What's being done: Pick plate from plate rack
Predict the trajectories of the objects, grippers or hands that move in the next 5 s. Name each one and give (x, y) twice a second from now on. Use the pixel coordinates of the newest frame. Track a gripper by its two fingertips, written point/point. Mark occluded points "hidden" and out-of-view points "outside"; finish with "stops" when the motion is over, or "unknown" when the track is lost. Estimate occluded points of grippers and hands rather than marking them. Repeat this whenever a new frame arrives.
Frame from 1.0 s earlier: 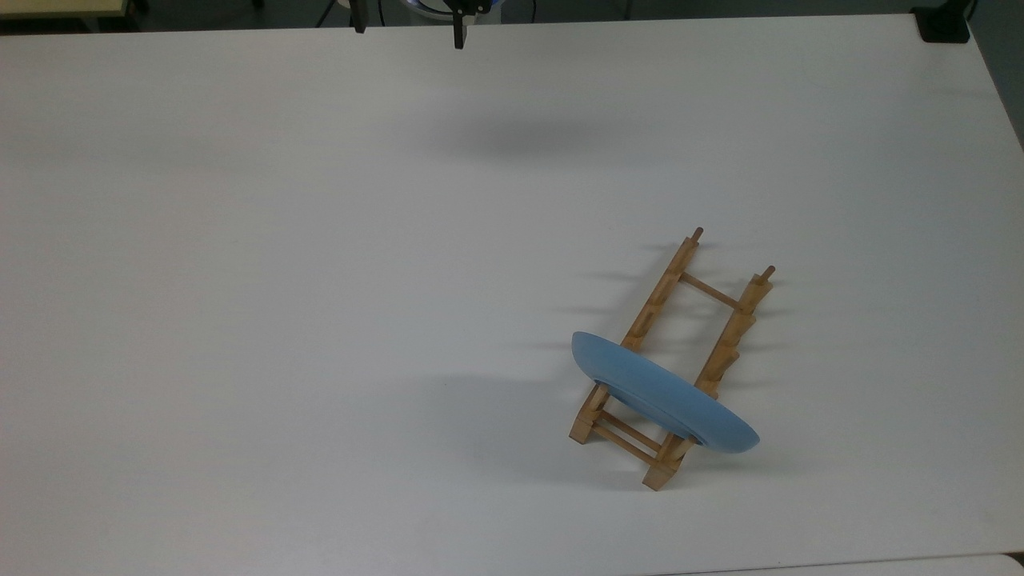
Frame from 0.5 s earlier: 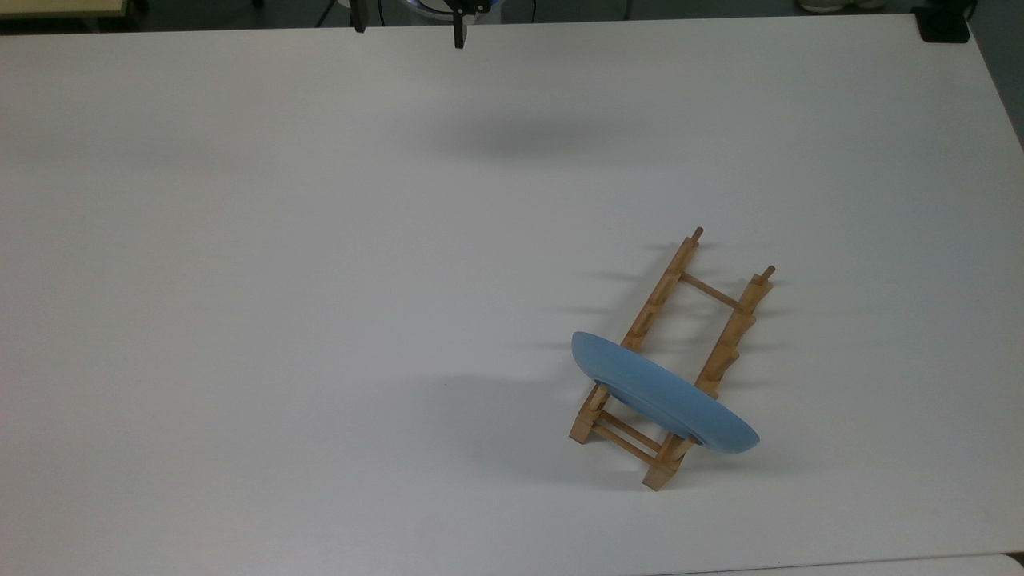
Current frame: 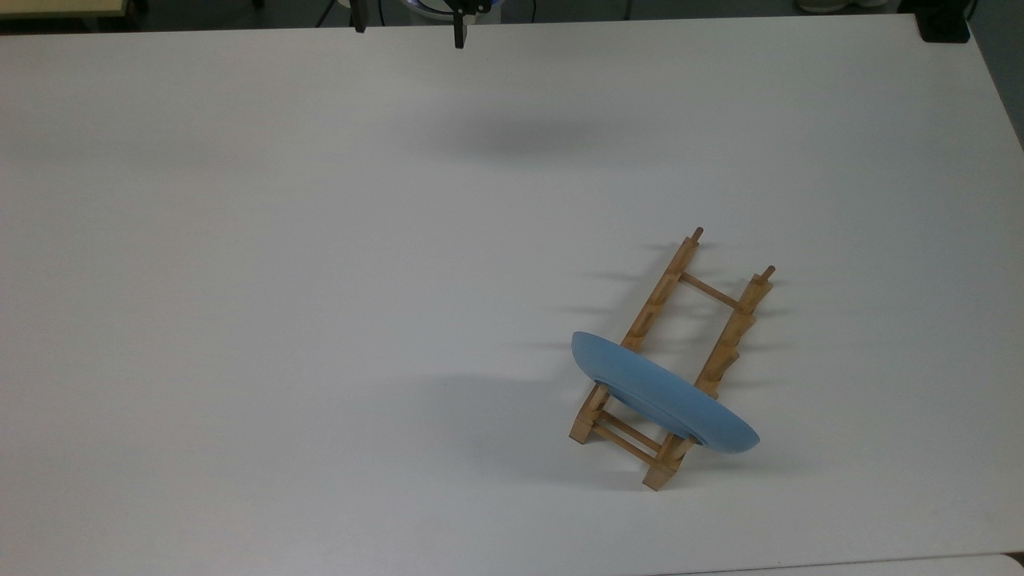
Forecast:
blue plate: (664, 392) (664, 392) (664, 392) (664, 392) (664, 392) (664, 392) (665, 392) (682, 400) (691, 404) (628, 313) (520, 182)
wooden plate rack: (674, 363) (674, 363) (674, 363) (674, 363) (674, 363) (674, 363) (674, 363) (681, 366) (706, 387) stops
gripper: (368, 29)/(458, 43) (375, 34)/(465, 47) (379, 45)/(470, 49) (379, 95)/(469, 93) (425, 204)/(522, 205) (527, 304)/(620, 300) (544, 354)/(630, 353) (595, 369)/(614, 369) (605, 357)/(615, 357) (542, 245)/(551, 246) (439, 94)/(447, 93)

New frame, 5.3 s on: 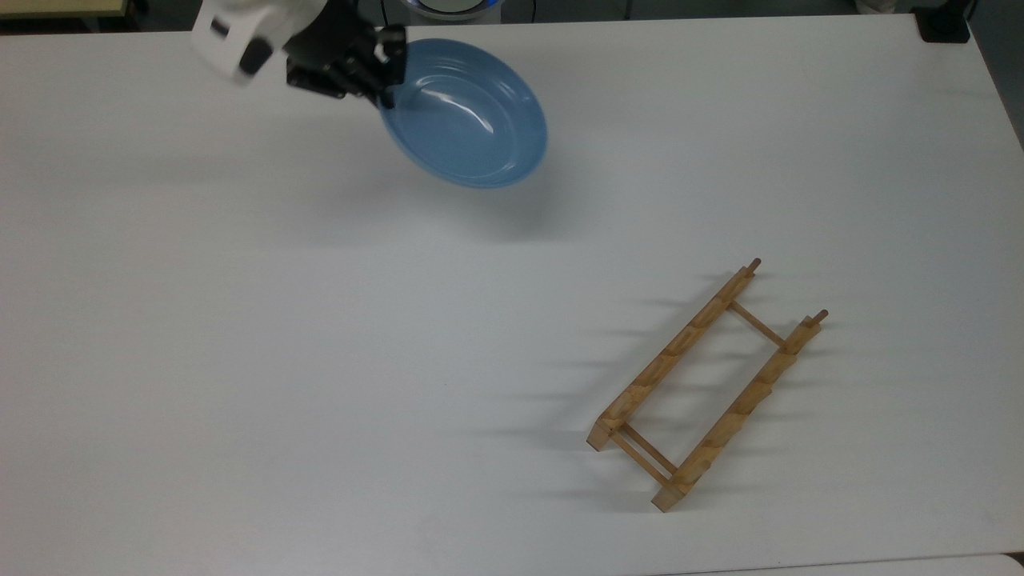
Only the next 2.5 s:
blue plate: (462, 114) (437, 168) (440, 189) stops
gripper: (389, 103)/(395, 102) (371, 170)/(376, 168) (375, 189)/(384, 187) (334, 177)/(392, 165) (370, 59)/(453, 64) outside/(450, 14)

